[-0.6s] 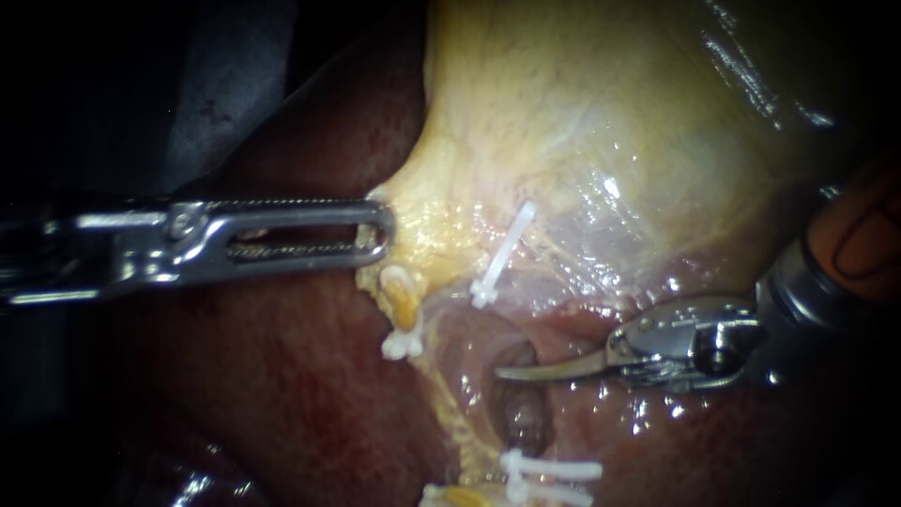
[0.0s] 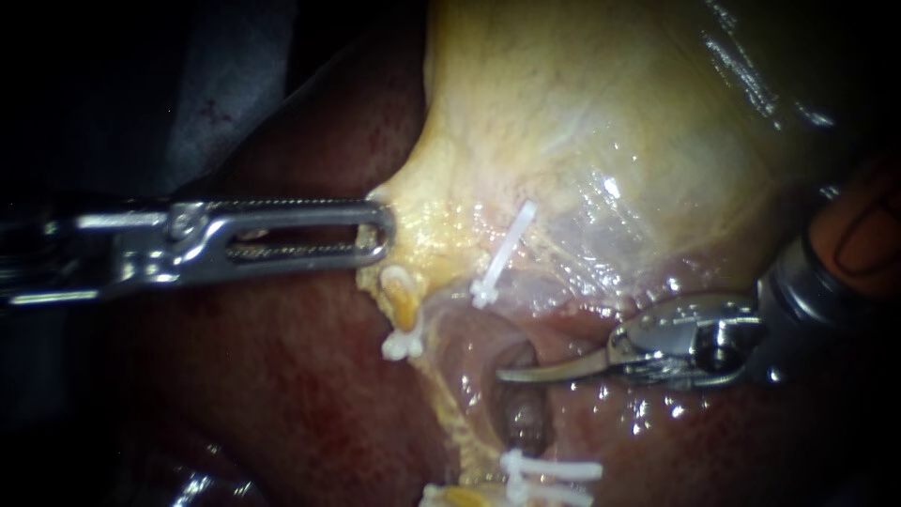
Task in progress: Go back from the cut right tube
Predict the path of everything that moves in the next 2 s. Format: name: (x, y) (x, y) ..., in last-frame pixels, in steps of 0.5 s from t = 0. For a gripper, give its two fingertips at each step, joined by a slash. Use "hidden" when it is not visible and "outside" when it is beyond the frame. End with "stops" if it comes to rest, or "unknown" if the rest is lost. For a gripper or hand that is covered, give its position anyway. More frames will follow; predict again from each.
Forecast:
right gripper: (497, 372)/(498, 376) (497, 369)/(503, 396) (507, 356)/(517, 401) (556, 298)/(569, 344) (605, 240)/(620, 286)

